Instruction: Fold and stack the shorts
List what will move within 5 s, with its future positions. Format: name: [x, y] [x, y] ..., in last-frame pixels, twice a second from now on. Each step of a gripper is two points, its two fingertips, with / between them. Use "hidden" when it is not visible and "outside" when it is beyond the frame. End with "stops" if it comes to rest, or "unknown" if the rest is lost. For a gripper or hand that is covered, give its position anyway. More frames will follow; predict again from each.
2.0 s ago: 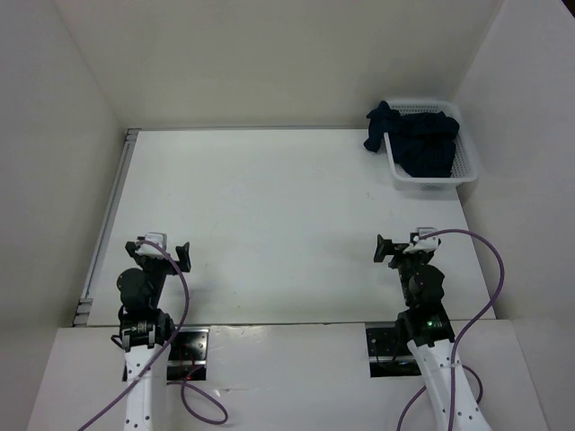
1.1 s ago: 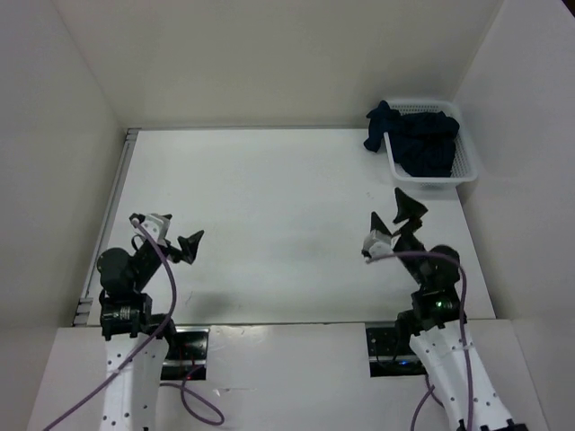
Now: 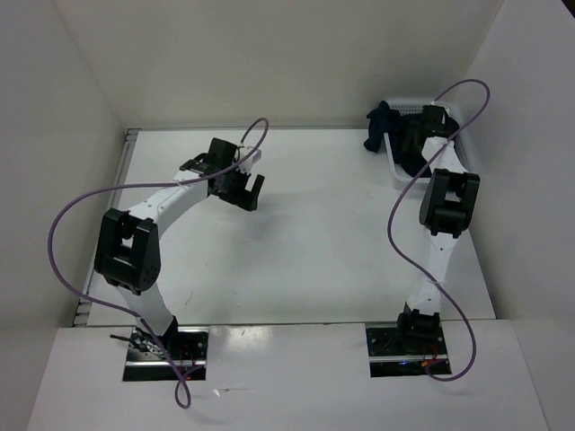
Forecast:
navy blue shorts: [418, 141] [416, 137] [395, 68] [294, 169] [268, 207] [268, 207] [268, 207] [268, 206] [275, 193] [305, 205] [334, 237]
robot's left gripper: [232, 197]/[255, 207] [230, 196]/[254, 206] [220, 174]/[247, 185] [174, 157]/[207, 164] [184, 198]/[214, 206] [151, 208]/[182, 209] [144, 218]/[175, 217] [147, 217]/[178, 216] [176, 213]/[204, 217] [220, 190]/[245, 202] [264, 215]/[284, 232]
robot's right gripper: [411, 150]/[435, 156] [425, 150]/[425, 150] [426, 18]/[427, 18] [304, 72]/[320, 70] [290, 174]/[308, 160] [221, 196]/[231, 175] [207, 206]/[217, 192] [223, 209]/[223, 209] [239, 135]/[239, 135] [301, 146]/[301, 146] [361, 192]/[361, 192]

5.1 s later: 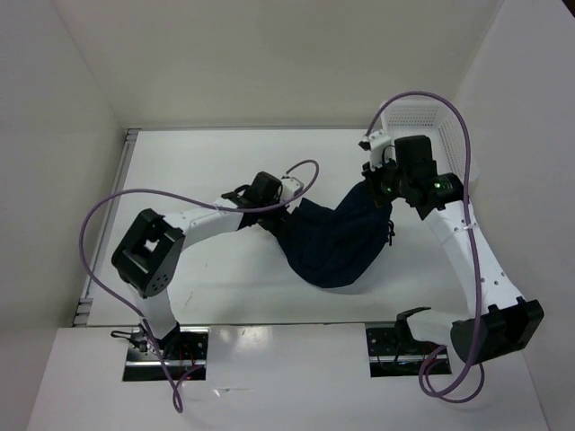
navy blue shorts: [337, 241] [339, 241] [336, 236] [317, 215] [285, 182] [305, 215] [310, 244] [317, 258] [317, 258] [320, 259] [317, 248]
robot's left gripper: [266, 214]/[287, 230] [286, 210]/[302, 223] [286, 230]/[286, 230] [213, 148]/[213, 148] [156, 149]/[156, 149] [194, 207]/[194, 207] [210, 231]/[221, 235] [237, 254]/[249, 264] [239, 263]/[250, 275] [239, 274]/[248, 285] [239, 262]/[239, 262]
robot's right gripper: [364, 193]/[364, 193] [369, 196]/[369, 196] [369, 192]/[369, 192] [387, 121]/[387, 121] [396, 109]/[396, 109] [383, 150]/[383, 150] [355, 202]/[355, 202] [359, 210]/[359, 210] [362, 210]/[362, 210] [363, 212]/[363, 212] [367, 206]/[367, 206]

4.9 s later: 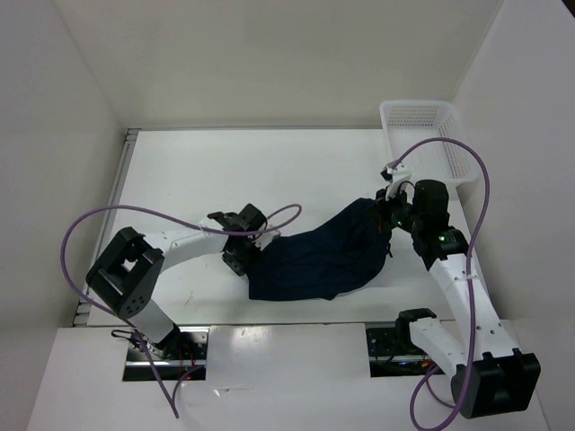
navy blue shorts: [320, 258] [303, 200] [303, 152] [308, 203] [315, 211] [312, 202] stops
robot's left gripper: [241, 273]/[241, 273] [205, 160]/[205, 160] [126, 98]/[126, 98] [184, 119]/[184, 119] [216, 162]/[216, 162] [213, 123]/[224, 125] [268, 237]/[279, 248] [277, 245]/[287, 256] [280, 249]/[289, 260] [283, 254]/[288, 260] [283, 255]/[291, 264]
robot's right gripper: [365, 210]/[365, 210] [382, 150]/[382, 150] [429, 108]/[429, 108] [386, 110]/[386, 110] [339, 157]/[339, 157] [342, 114]/[360, 115] [350, 158]/[374, 152] [358, 210]/[379, 204] [360, 222]/[379, 214] stops

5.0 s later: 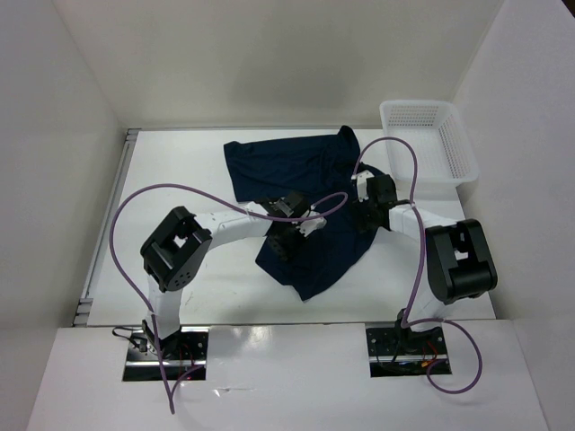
navy blue shorts: [311, 200] [311, 200] [311, 200] [310, 200] [310, 200] [309, 200] [300, 197] [296, 196] stops
robot's left gripper: [283, 255]/[290, 264] [285, 254]/[292, 263] [283, 245]/[290, 253] [278, 248]/[285, 257] [275, 247]/[280, 253] [270, 223]/[270, 223] [231, 215]/[232, 215] [225, 200]/[232, 203] [266, 259]/[272, 267] [269, 270]/[272, 273] [243, 275]/[243, 275]
robot's right gripper: [360, 226]/[379, 217] [361, 227]/[380, 218] [362, 232]/[380, 223] [361, 233]/[379, 223] [360, 234]/[378, 223] [364, 237]/[380, 227] [349, 241]/[360, 227] [336, 194]/[354, 186] [368, 195]/[388, 187] [366, 200]/[382, 192] [370, 209]/[370, 209]

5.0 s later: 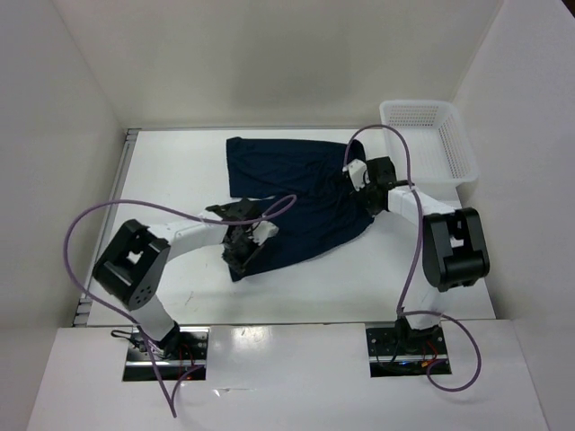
navy blue shorts: [293, 198] [296, 224] [293, 235] [291, 239] [291, 239] [291, 239] [290, 239] [288, 241] [287, 241] [287, 241] [284, 234]
robot's left gripper: [243, 275]/[243, 275] [209, 287]/[209, 287] [198, 281]/[203, 285] [225, 193]/[236, 195] [237, 191]/[247, 193] [241, 195]/[241, 195] [227, 216]/[227, 216] [232, 169]/[243, 171] [238, 168]/[249, 171] [248, 174]/[248, 174] [247, 156]/[247, 156]
robot's right gripper: [370, 209]/[370, 209] [373, 263]/[373, 263] [379, 278]/[381, 252] [339, 202]/[357, 184] [361, 188]/[383, 178] [357, 202]/[377, 191] [355, 195]/[371, 186] [350, 202]/[360, 197] [355, 207]/[365, 204] [349, 211]/[362, 209] [349, 200]/[349, 200]

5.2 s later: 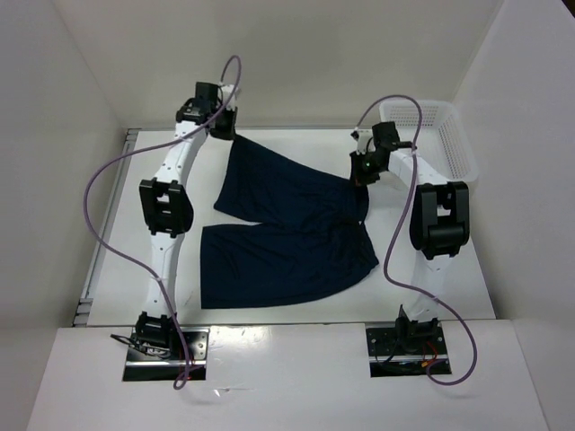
navy blue shorts: [283, 232] [282, 224] [287, 239] [295, 247] [300, 252] [299, 253] [299, 252] [295, 246] [287, 240] stops
robot's left gripper: [235, 137]/[235, 137] [207, 173]/[207, 173] [198, 240]/[198, 240] [204, 279]/[204, 279] [206, 287]/[214, 291] [215, 230]/[226, 233] [231, 238]/[236, 239] [221, 215]/[221, 215] [220, 201]/[220, 202] [207, 197]/[215, 199] [213, 215]/[222, 218]
robot's right gripper: [349, 187]/[349, 187] [367, 184]/[367, 184] [372, 221]/[372, 221] [385, 237]/[385, 237] [384, 248]/[397, 234] [376, 244]/[391, 227] [371, 242]/[383, 233] [376, 238]/[378, 236] [357, 238]/[375, 224] [354, 214]/[375, 206] [354, 218]/[375, 214]

